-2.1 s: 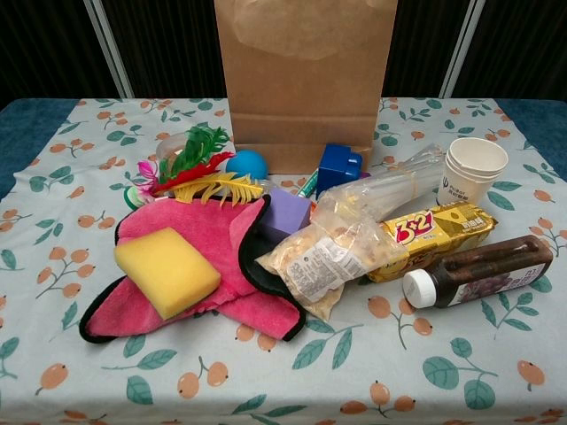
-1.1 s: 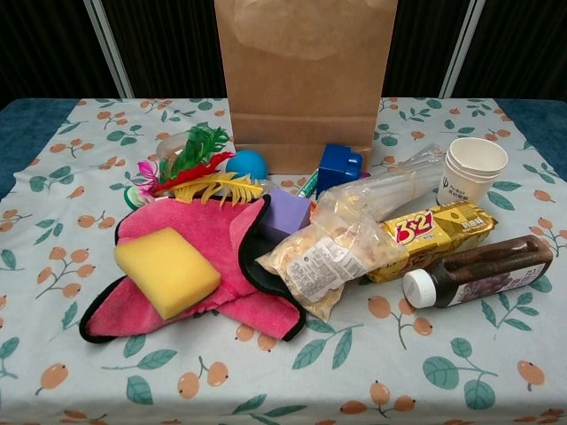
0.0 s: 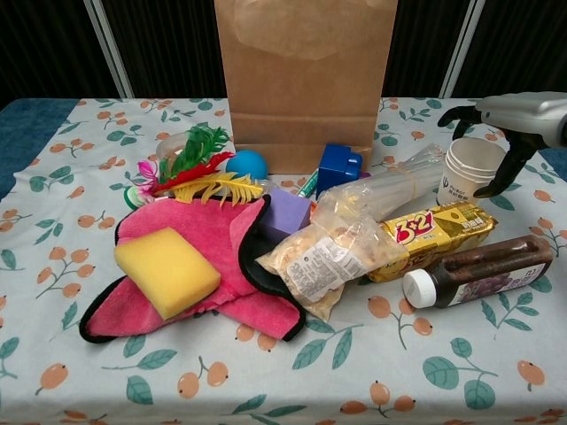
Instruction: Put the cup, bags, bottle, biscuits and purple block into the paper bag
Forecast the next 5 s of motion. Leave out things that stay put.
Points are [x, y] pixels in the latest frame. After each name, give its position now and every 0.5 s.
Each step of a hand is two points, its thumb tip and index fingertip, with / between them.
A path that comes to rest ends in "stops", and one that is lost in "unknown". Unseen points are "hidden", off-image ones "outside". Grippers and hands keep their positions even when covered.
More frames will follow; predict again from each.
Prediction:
stack of white paper cups: [470, 174] [469, 172] [488, 97] hidden hidden hidden hidden hidden hidden hidden hidden
right robot hand: [474, 195]/[439, 125] [471, 182]/[445, 143] [490, 108]/[463, 57] outside outside outside outside [506, 156]/[461, 82] [443, 195]/[393, 135] [412, 195]/[373, 144] [405, 192]/[383, 154]

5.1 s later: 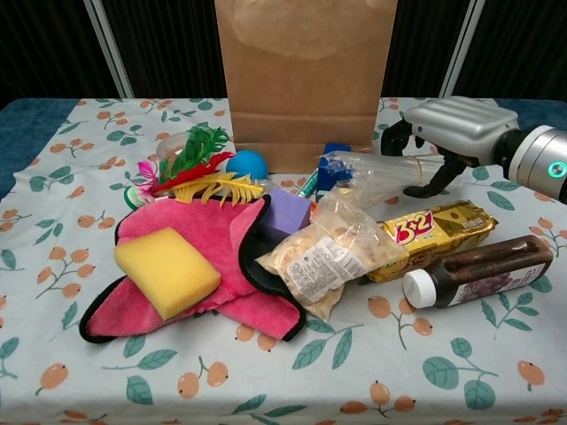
clear plastic bag of straws: [388, 175] [415, 37] hidden hidden hidden hidden hidden hidden hidden hidden hidden
clear snack bag with white label: [330, 253] [330, 253] [330, 253] [330, 253] [330, 253] [330, 253] [330, 253] [330, 253] [330, 253] [332, 259] [344, 236]
right robot hand: [404, 191]/[384, 156] [411, 43]/[393, 30] outside outside outside outside outside [423, 197]/[391, 89] [367, 261]/[340, 161] [344, 255]/[336, 193] [341, 209]/[349, 184]

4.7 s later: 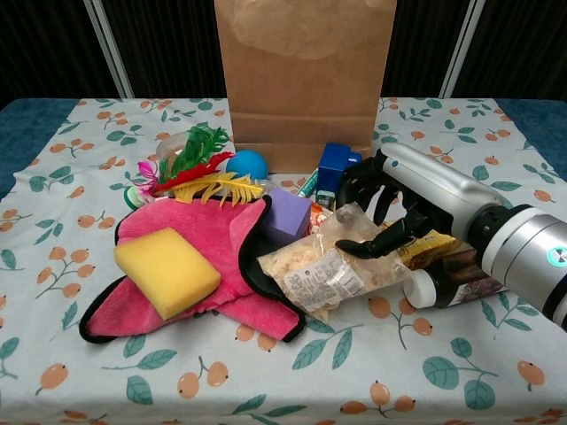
clear snack bag with white label: [333, 263] [351, 219] [379, 71] hidden hidden hidden hidden hidden hidden hidden hidden
purple foam block: [285, 216] [290, 199] stops
right robot hand: [336, 244]/[338, 207] [345, 185]/[356, 168] [377, 3]/[385, 0] outside outside outside outside outside outside [552, 294]/[496, 220] [526, 310]/[467, 211]

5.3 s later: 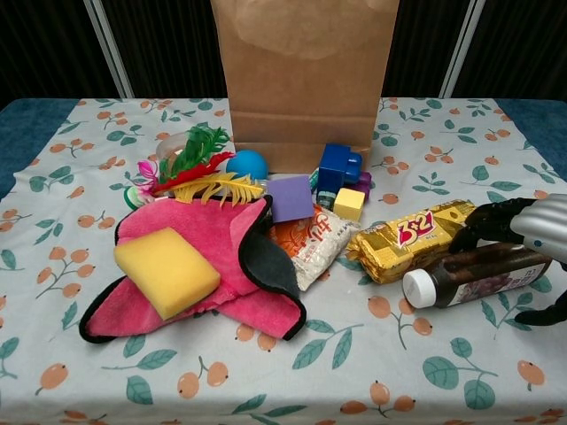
dark juice bottle with white cap: [479, 273] [480, 274] [492, 248] hidden hidden hidden hidden hidden hidden hidden hidden
gold biscuit packet: [422, 240] [413, 235] stops
right robot hand: [515, 318]/[459, 232] [479, 294]/[449, 253] [489, 270]/[464, 229] outside outside outside outside outside outside outside outside

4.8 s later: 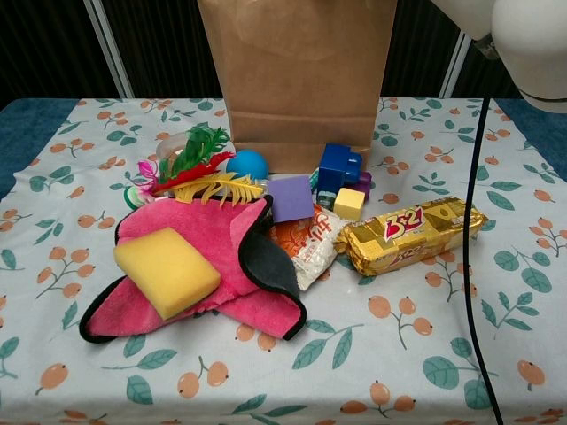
gold biscuit packet: [410, 236] [410, 236] [410, 236] [410, 236] [410, 236] [413, 230] [420, 47] hidden hidden hidden hidden
right robot hand: outside outside outside [505, 175]/[460, 120] [454, 245]/[402, 193] [430, 243]/[398, 203] [427, 51]/[398, 38] outside outside outside outside

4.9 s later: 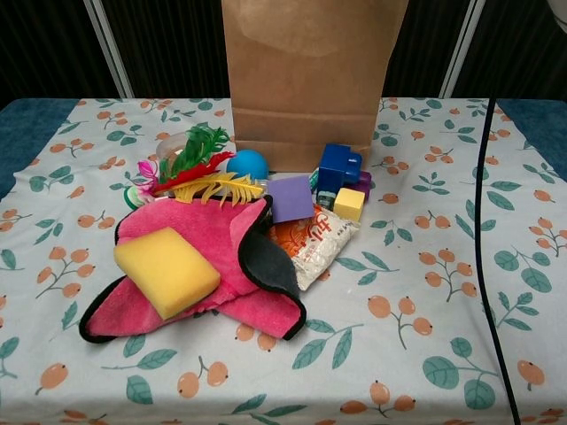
purple foam block: [290, 199] [290, 199] [290, 199] [290, 199] [290, 199] [287, 177] [263, 62] hidden hidden hidden hidden
right robot hand: outside outside [375, 199]/[317, 112] [331, 227]/[277, 144] [309, 230]/[256, 154] [292, 205]/[252, 149] [262, 91]/[230, 41] outside outside outside outside

